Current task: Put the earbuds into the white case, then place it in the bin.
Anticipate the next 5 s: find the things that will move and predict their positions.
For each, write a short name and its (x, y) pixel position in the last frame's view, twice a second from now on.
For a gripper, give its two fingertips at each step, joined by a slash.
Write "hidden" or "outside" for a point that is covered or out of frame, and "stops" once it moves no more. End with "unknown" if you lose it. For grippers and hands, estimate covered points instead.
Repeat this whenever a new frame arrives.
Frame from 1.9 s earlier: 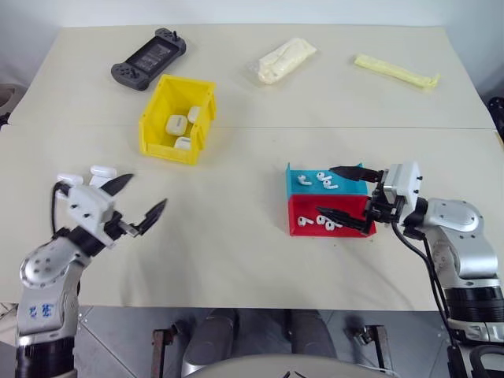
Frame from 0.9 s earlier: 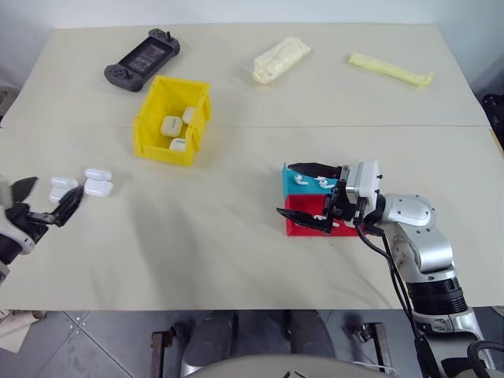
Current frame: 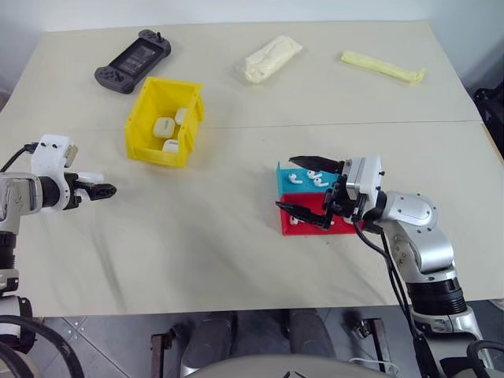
white earbud charging case: (90, 186) (89, 189) (87, 191) (85, 194) (100, 203) (183, 185) (276, 192) (292, 202) (287, 202) (287, 198) (288, 198)
white earbud: (327, 223) (325, 222) (324, 221) (323, 221) (324, 221) (329, 223) (333, 224) (336, 225) stops
white earbud: (320, 183) (318, 182) (317, 182) (315, 181) (316, 181) (325, 183) (329, 184) (332, 185) stops
red tray: (323, 214) (321, 214) (320, 213) (319, 213) (320, 213) (327, 214) (332, 214) (335, 215) stops
blue tray: (317, 179) (316, 178) (314, 178) (313, 178) (313, 178) (322, 179) (326, 180) (329, 180) stops
left gripper: (110, 187)/(117, 190) (111, 189)/(118, 190) (110, 192)/(117, 194) (104, 198)/(111, 200) (106, 205)/(122, 208) (177, 180)/(205, 199) (270, 179)/(291, 215) (287, 186)/(307, 225) (283, 187)/(302, 225) (283, 185)/(303, 221) (283, 184)/(304, 220)
right gripper: (288, 159)/(275, 202) (287, 158)/(273, 200) (287, 157)/(272, 198) (286, 157)/(271, 198) (286, 158)/(272, 199) (305, 158)/(288, 200) (396, 183)/(371, 220) (381, 194)/(367, 235) (345, 210)/(339, 249) (339, 220)/(334, 243) (334, 221)/(330, 239)

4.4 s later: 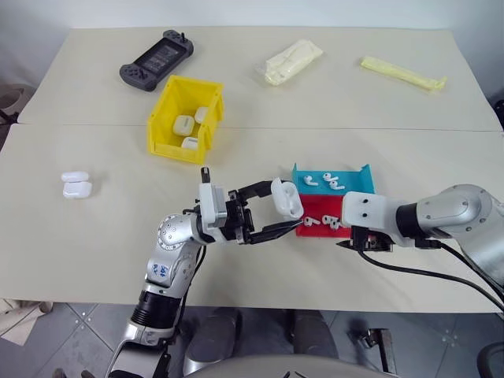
white earbud charging case: (287, 198) (288, 198) (287, 197) (287, 197) (285, 198) (285, 197) (284, 188) (283, 185) (277, 185) (271, 186) (266, 189)
white earbud: (338, 226) (336, 227) (335, 226) (333, 226) (333, 225) (335, 169) (296, 165) (290, 165) (256, 169) (223, 172) (203, 174)
white earbud: (329, 220) (328, 219) (327, 216) (327, 212) (328, 209) (324, 208) stops
red tray: (338, 216) (338, 216) (337, 213) (336, 210) (336, 208) stops
left gripper: (283, 185)/(303, 221) (283, 184)/(304, 220) (283, 184)/(303, 219) (282, 183)/(302, 218) (281, 185)/(301, 220) (282, 183)/(298, 221) (281, 176)/(298, 213) (280, 172)/(298, 209) (273, 173)/(291, 209) (266, 174)/(285, 209) (261, 177)/(280, 212)
right gripper: (340, 220)/(335, 243) (334, 220)/(330, 239) (333, 221)/(329, 236) (332, 221)/(329, 233) (332, 221)/(329, 230) (332, 163)/(325, 176) (293, 158)/(284, 171) (288, 159)/(280, 172) (324, 164)/(310, 185) (360, 169)/(341, 198) (379, 175)/(361, 211)

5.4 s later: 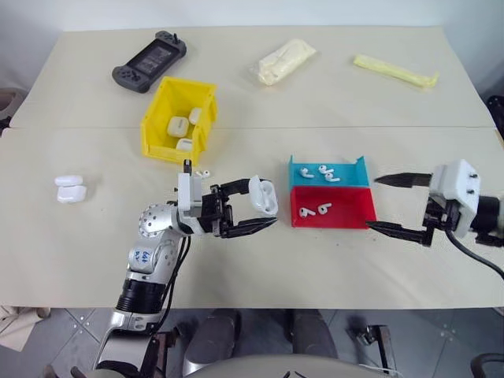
white earbud charging case: (263, 196) (266, 202) (275, 204) (282, 200) (277, 198) (275, 198) (277, 195) (279, 192) stops
white earbud: (324, 208) (324, 208) (324, 208) (323, 209) (321, 208) (320, 203) (313, 179) (307, 155) (295, 156) (289, 166) (290, 170)
left gripper: (259, 183)/(278, 219) (262, 188)/(280, 225) (271, 190)/(289, 228) (277, 186)/(298, 224) (273, 186)/(293, 222) (270, 185)/(289, 222) (272, 182)/(291, 220) (275, 179)/(292, 217) stops
right gripper: (373, 180)/(365, 223) (329, 193)/(336, 230) (322, 199)/(330, 223) (322, 202)/(326, 219) (319, 203)/(324, 215) (318, 198)/(322, 207) (313, 174)/(311, 184) (308, 151)/(301, 161) (298, 152)/(289, 163) (292, 160)/(284, 172) (292, 164)/(285, 178)

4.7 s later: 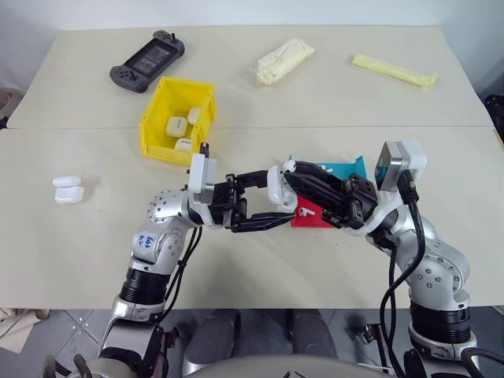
white earbud charging case: (282, 189) (283, 190) (282, 191) (281, 196) (272, 194) (267, 195) (270, 196) (270, 198) (270, 196) stops
white earbud: (289, 167) (291, 172) (292, 179) (288, 188) (277, 186) (270, 187) (273, 187) (273, 190) (272, 187) stops
left gripper: (278, 178)/(295, 215) (279, 179)/(296, 216) (278, 180)/(295, 217) (277, 183)/(293, 223) (268, 182)/(285, 219) (264, 183)/(280, 218) (266, 184)/(284, 217) (267, 187)/(284, 218) (266, 185)/(284, 215) stops
right gripper: (291, 161)/(283, 173) (293, 165)/(286, 180) (294, 169)/(288, 187) (290, 167)/(284, 198) (351, 190)/(338, 227) (385, 176)/(369, 215) (339, 148)/(334, 183) (327, 165)/(328, 180) (324, 170)/(328, 183) (322, 171)/(325, 182) (320, 172)/(322, 182)

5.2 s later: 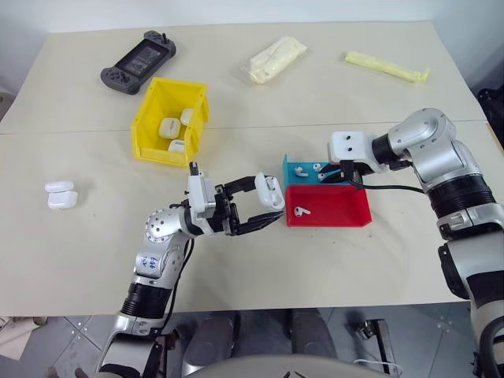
white earbud charging case: (269, 192) (272, 187) (276, 180) (279, 173) (278, 172) (279, 169) (264, 175) (255, 185) (258, 194) (243, 194) (173, 152)
white earbud: (272, 183) (274, 178) (278, 172) (281, 165) (280, 164) (281, 161) (266, 167) hidden hidden hidden hidden
white earbud: (324, 177) (319, 158) (310, 144) (291, 168) (287, 168) (287, 171) (270, 180) hidden hidden hidden hidden
left gripper: (265, 181)/(284, 212) (268, 176)/(286, 207) (271, 169)/(290, 201) (274, 164)/(293, 194) (274, 163)/(292, 193) (274, 160)/(294, 189) (260, 164)/(275, 193) (252, 173)/(264, 202) (256, 182)/(266, 210) (239, 183)/(252, 208) (162, 147)/(189, 158)
right gripper: (319, 172)/(320, 182) (316, 153)/(314, 163) (309, 139)/(304, 150) (292, 163)/(286, 172) (288, 163)/(282, 173) (288, 168)/(280, 186) (304, 169)/(299, 190) (314, 176)/(311, 192) (312, 188)/(309, 201) (315, 192)/(310, 207) (334, 167)/(316, 206)

